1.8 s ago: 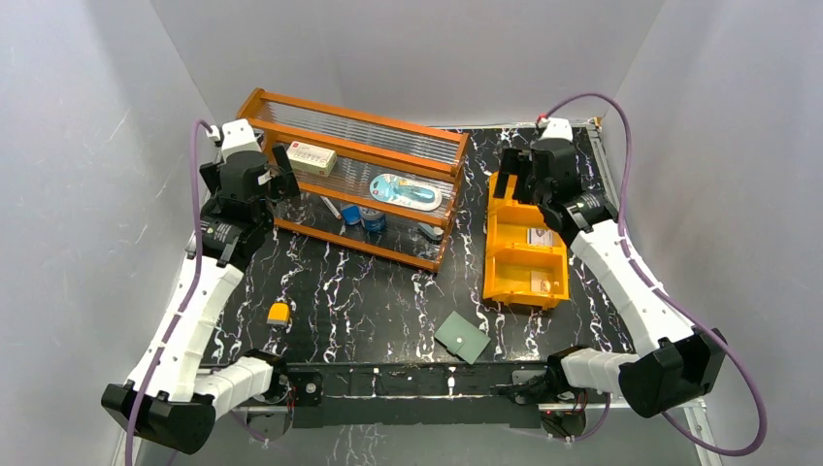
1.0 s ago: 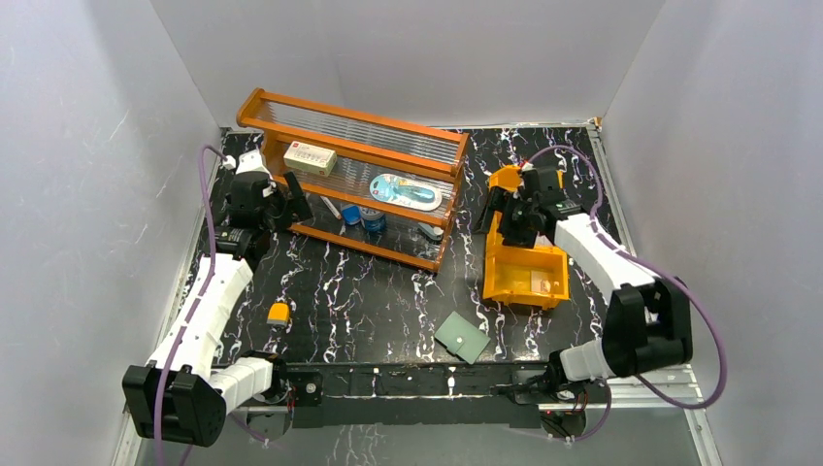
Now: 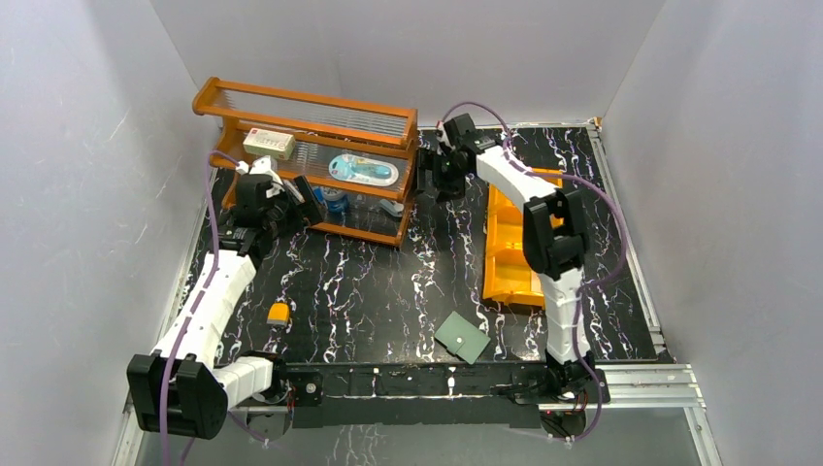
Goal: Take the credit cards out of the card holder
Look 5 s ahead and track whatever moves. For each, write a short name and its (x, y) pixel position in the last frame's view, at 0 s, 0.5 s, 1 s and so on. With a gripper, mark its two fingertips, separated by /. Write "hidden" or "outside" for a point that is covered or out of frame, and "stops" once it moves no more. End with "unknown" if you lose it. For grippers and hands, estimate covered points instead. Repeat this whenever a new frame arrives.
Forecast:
orange wooden shelf rack: (312, 160) (302, 156) (302, 156) (302, 156) (303, 153) (306, 143) (310, 134) stops
white cardboard box: (269, 143) (260, 140) (260, 140) (260, 140) (260, 138) (263, 133) (267, 128) (267, 127) (267, 127) (268, 122) (269, 120)
light blue oval blister pack: (364, 170) (354, 164) (354, 163) (354, 163) (356, 160) (361, 147) (366, 133) stops
left gripper: (300, 178)/(319, 220) (320, 180)/(336, 221) (326, 181)/(341, 221) (331, 181)/(345, 221) (337, 189)/(350, 230) (345, 187)/(358, 229) (353, 175)/(363, 215) (346, 182)/(352, 221) (322, 184)/(335, 230) (319, 176)/(329, 219) (315, 180)/(326, 223)
right gripper: (419, 191)/(440, 200) (444, 182)/(472, 188) (464, 194)/(490, 201) (483, 207)/(508, 214) (493, 217)/(518, 223) (499, 222)/(524, 229) (517, 221)/(541, 230) (544, 218)/(567, 230) (551, 226)/(577, 237) (547, 206)/(574, 219) (526, 197)/(555, 210)

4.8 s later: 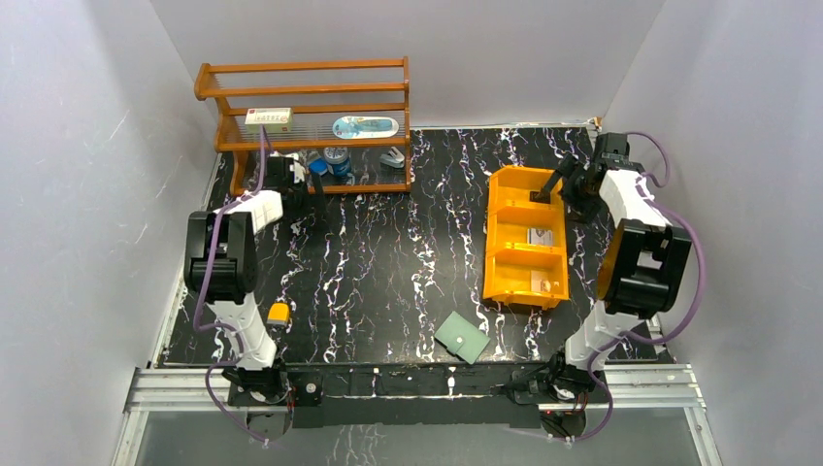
yellow three-compartment bin: (526, 238) (502, 242) (477, 246) (460, 254) (460, 254) (460, 254) (456, 253) (445, 248) (427, 239) (423, 235) (419, 232)
left gripper: (316, 178)/(325, 221) (314, 183)/(326, 225) (312, 188)/(328, 229) (315, 189)/(331, 230) (350, 182)/(357, 225) (375, 176)/(384, 218) (388, 187)/(398, 228) (384, 197)/(391, 239) (372, 202)/(377, 244) stops
right gripper: (543, 198)/(572, 214) (500, 195)/(528, 204) (457, 192)/(484, 194) (430, 202)/(457, 202) (483, 198)/(509, 207) (514, 252)/(542, 274) (503, 251)/(533, 271) (492, 243)/(524, 254) (474, 223)/(506, 234) (468, 214)/(501, 225) (463, 206)/(496, 216)

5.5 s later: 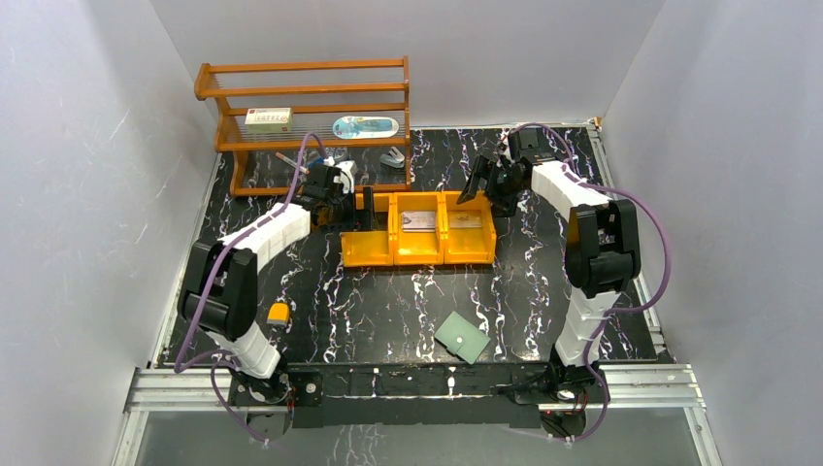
green card holder: (462, 337) (462, 337) (462, 337) (462, 337) (459, 337) (431, 332) (419, 326) (419, 328) (409, 328) (416, 325) (417, 324)
left gripper: (368, 188)/(370, 230) (367, 187)/(369, 230) (344, 196)/(356, 238) (322, 213)/(345, 253) (322, 221)/(346, 262) (340, 231)/(359, 273) (347, 237)/(369, 278) (351, 246)/(375, 289) (375, 271)/(391, 313) (395, 279)/(403, 324) (414, 289)/(410, 331)
right gripper: (460, 202)/(495, 212) (465, 202)/(498, 212) (465, 237)/(497, 245) (456, 301)/(488, 303) (462, 333)/(490, 337) (446, 332)/(471, 337) (430, 311)/(455, 316) (429, 327)/(449, 322) (423, 330)/(441, 327) stops

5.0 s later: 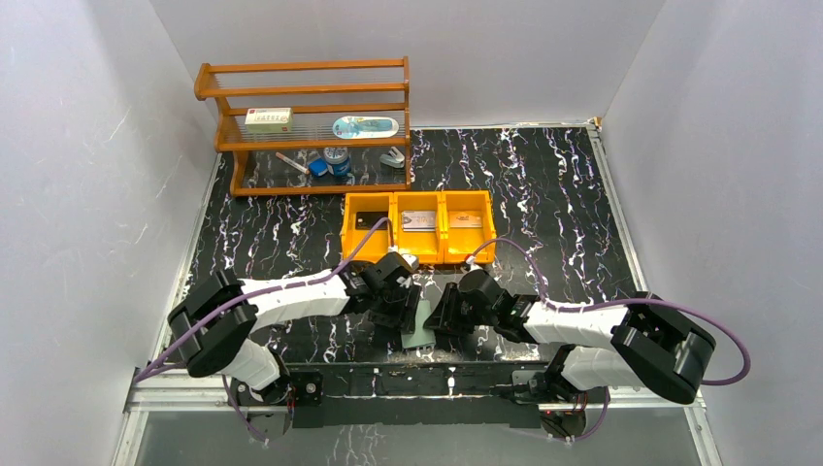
left gripper: (415, 290)/(410, 332) (423, 303)/(411, 330) (424, 302)/(411, 329) (428, 300)/(416, 328) (435, 297)/(419, 327) (434, 298)/(418, 327) (425, 308)/(413, 330) (413, 315)/(406, 330) (404, 321)/(399, 331) stops

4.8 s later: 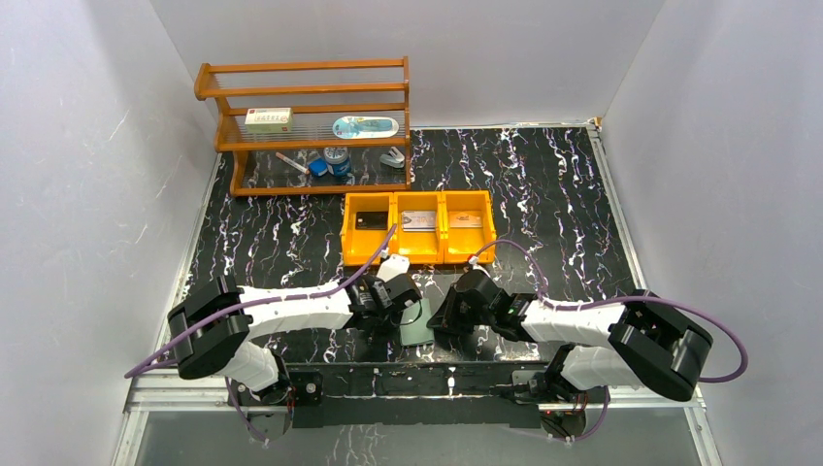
left gripper: (401, 322)/(396, 332) (397, 319)/(393, 327) (394, 318)/(390, 326) (393, 315)/(390, 323) (395, 310)/(391, 320) (399, 306)/(394, 316) (402, 303)/(396, 313) stops
right gripper: (428, 326)/(440, 333) (427, 325)/(440, 332) (427, 324)/(440, 332) (424, 317)/(438, 326) (418, 312)/(435, 320) (411, 311)/(431, 317) (409, 310)/(429, 315) (418, 308)/(434, 313) (433, 311)/(447, 317) (440, 310)/(454, 316) (424, 301)/(440, 307)

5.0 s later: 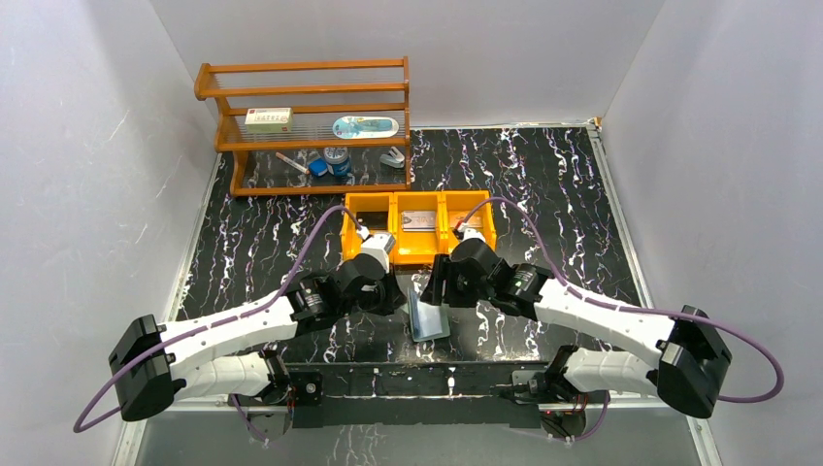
green card holder: (428, 317) (421, 318) (413, 318) (408, 319) (406, 320) stops
left gripper: (406, 300)/(401, 310) (405, 300)/(400, 311) (380, 313)/(376, 323) (372, 318)/(368, 327) (371, 317)/(367, 327) (370, 316)/(366, 326) (369, 315)/(365, 326) (368, 315)/(364, 326) (370, 314)/(366, 325) (376, 306)/(371, 321) (382, 310)/(373, 326)
right gripper: (423, 301)/(440, 306) (417, 307)/(435, 312) (419, 309)/(436, 316) (408, 316)/(431, 321) (390, 320)/(413, 322) (384, 323)/(405, 326) (381, 325)/(403, 327) (377, 328)/(400, 328) (381, 327)/(399, 326) stops

